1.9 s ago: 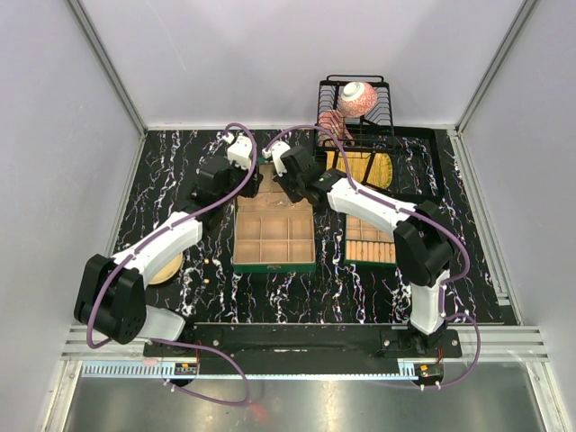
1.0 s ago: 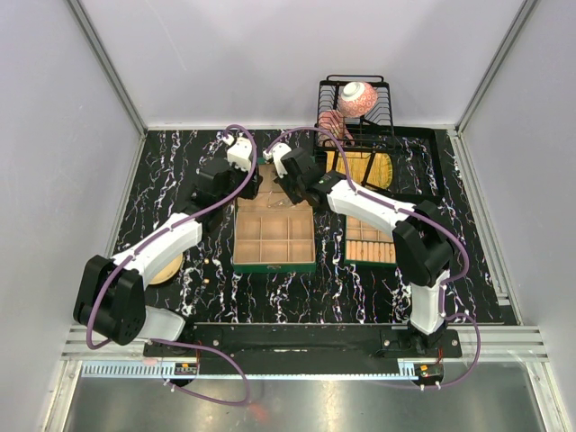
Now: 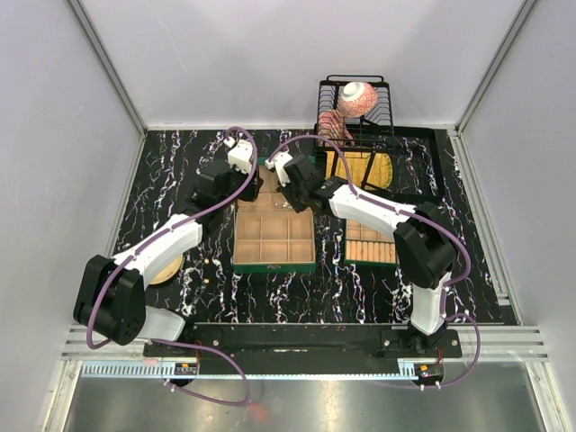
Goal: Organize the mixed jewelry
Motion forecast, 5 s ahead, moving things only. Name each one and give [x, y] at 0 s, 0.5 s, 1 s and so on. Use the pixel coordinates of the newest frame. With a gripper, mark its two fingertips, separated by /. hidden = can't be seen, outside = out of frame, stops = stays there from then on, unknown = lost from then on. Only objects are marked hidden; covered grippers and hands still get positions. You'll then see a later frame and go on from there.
robot's left gripper: [252, 176]/[262, 180] [254, 177]/[265, 182] [246, 184]/[258, 190] [240, 186]/[253, 192] [241, 186]/[253, 192] [241, 186]/[254, 192] [241, 185]/[253, 191] [247, 191]/[257, 201] [248, 191]/[258, 206] [253, 190]/[262, 208] [255, 185]/[263, 203]
robot's right gripper: [293, 201]/[293, 201] [292, 203]/[295, 200] [292, 206]/[298, 200] [292, 206]/[298, 200] [292, 200]/[296, 196] [293, 196]/[293, 196] [293, 196]/[293, 196] [293, 190]/[293, 190] stops

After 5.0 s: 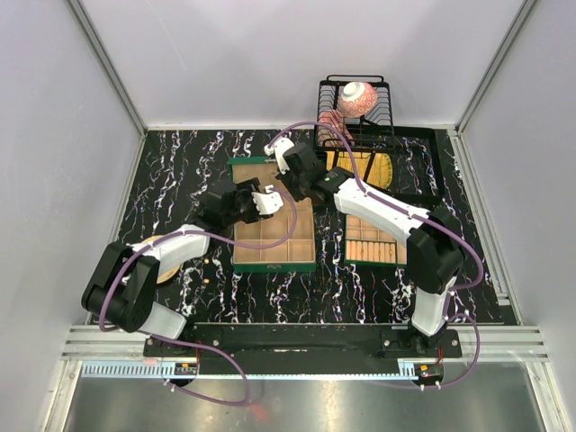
robot's left gripper: [255, 185]/[263, 203] [257, 187]/[264, 204] [258, 191]/[263, 205] [260, 197]/[261, 201] [260, 200]/[260, 200] stops
robot's right gripper: [293, 187]/[293, 187] [293, 187]/[293, 187] [293, 187]/[293, 187] [293, 187]/[293, 187] [292, 187]/[292, 187] [287, 179]/[287, 179] [286, 177]/[286, 177] [286, 182]/[286, 182] [288, 188]/[288, 188] [288, 188]/[292, 185] [288, 188]/[293, 185]

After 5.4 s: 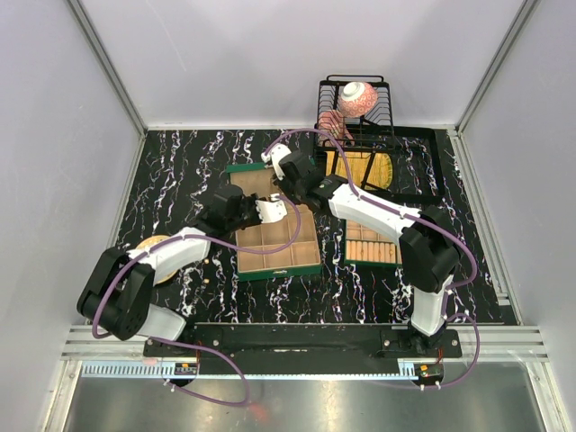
robot's left gripper: [259, 204]/[259, 204] [260, 202]/[260, 202] [260, 201]/[260, 201] [262, 201]/[262, 201] [262, 202]/[262, 202] [261, 202]/[261, 202] [261, 202]/[261, 202] [260, 182]/[266, 193] [253, 175]/[267, 195] [227, 180]/[249, 201] [180, 202]/[206, 216]
robot's right gripper: [290, 192]/[294, 189] [292, 193]/[295, 191] [291, 195]/[294, 193] [286, 195]/[287, 193] [283, 195]/[285, 193] [282, 193]/[287, 189] [289, 196]/[294, 192] [292, 194]/[298, 189] [298, 197]/[305, 190] [314, 201]/[326, 190] [324, 211]/[337, 198]

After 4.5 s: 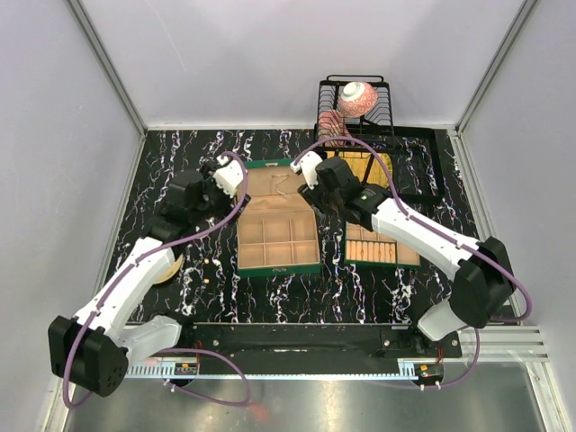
robot's left gripper: [222, 183]/[244, 202] [180, 205]/[205, 220] [187, 219]/[206, 233] [193, 227]/[208, 240] [198, 229]/[210, 240] [204, 232]/[208, 236] [203, 232]/[203, 232] [206, 224]/[206, 224] [256, 234]/[256, 234] [276, 237]/[276, 237] [279, 237]/[279, 237]
robot's right gripper: [316, 203]/[328, 191] [325, 213]/[337, 200] [335, 215]/[348, 202] [336, 214]/[349, 202] [336, 214]/[348, 203] [338, 214]/[349, 203] [339, 214]/[349, 204] [340, 214]/[351, 204] [358, 208]/[369, 200] [362, 206]/[374, 199] [363, 206]/[375, 199]

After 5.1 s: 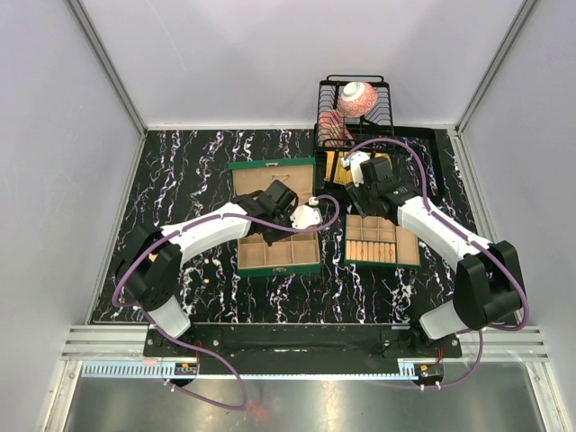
robot's left gripper: [279, 236]/[279, 236] [275, 239]/[275, 239] [277, 238]/[277, 239] [280, 239]/[280, 239] [281, 238]/[281, 240] [282, 232]/[284, 241] [281, 221]/[285, 235] [253, 201]/[262, 218] [202, 234]/[213, 248] [203, 248]/[212, 260] [202, 249]/[211, 262]
robot's right gripper: [363, 206]/[375, 199] [363, 206]/[375, 199] [363, 206]/[375, 199] [363, 206]/[375, 199] [363, 206]/[375, 199] [363, 206]/[375, 199] [363, 206]/[375, 199] [362, 208]/[374, 200] [359, 211]/[370, 202] [359, 220]/[370, 211] [358, 221]/[368, 212]

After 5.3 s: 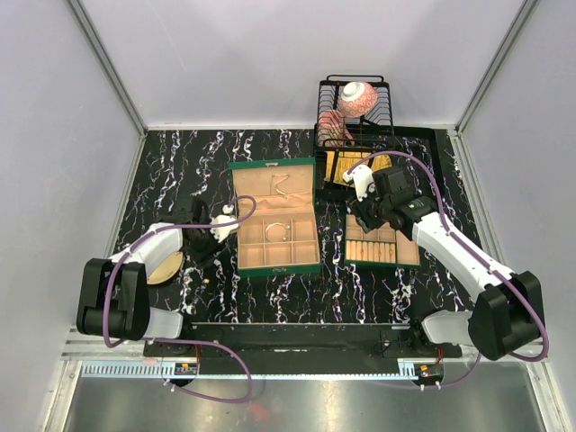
green jewelry tray with ring rolls: [383, 240] [383, 240] [383, 240] [383, 240] [383, 240] [383, 240] [382, 240] [377, 241] [368, 241] stops
robot's left gripper: [203, 251]/[211, 263] [205, 256]/[210, 263] [208, 259]/[209, 262] [207, 263]/[209, 265] [216, 235]/[218, 237] [244, 226]/[245, 229] [257, 225]/[258, 227] [265, 217]/[266, 220] [268, 219]/[269, 221] [288, 216]/[289, 218] [327, 213]/[328, 216]
robot's right gripper: [358, 221]/[368, 213] [358, 222]/[368, 213] [358, 222]/[368, 214] [358, 222]/[368, 214] [369, 219]/[379, 212] [372, 226]/[381, 220] [372, 232]/[379, 227] [366, 234]/[371, 229] [356, 232]/[360, 228] [355, 225]/[363, 219] [395, 201]/[410, 197]

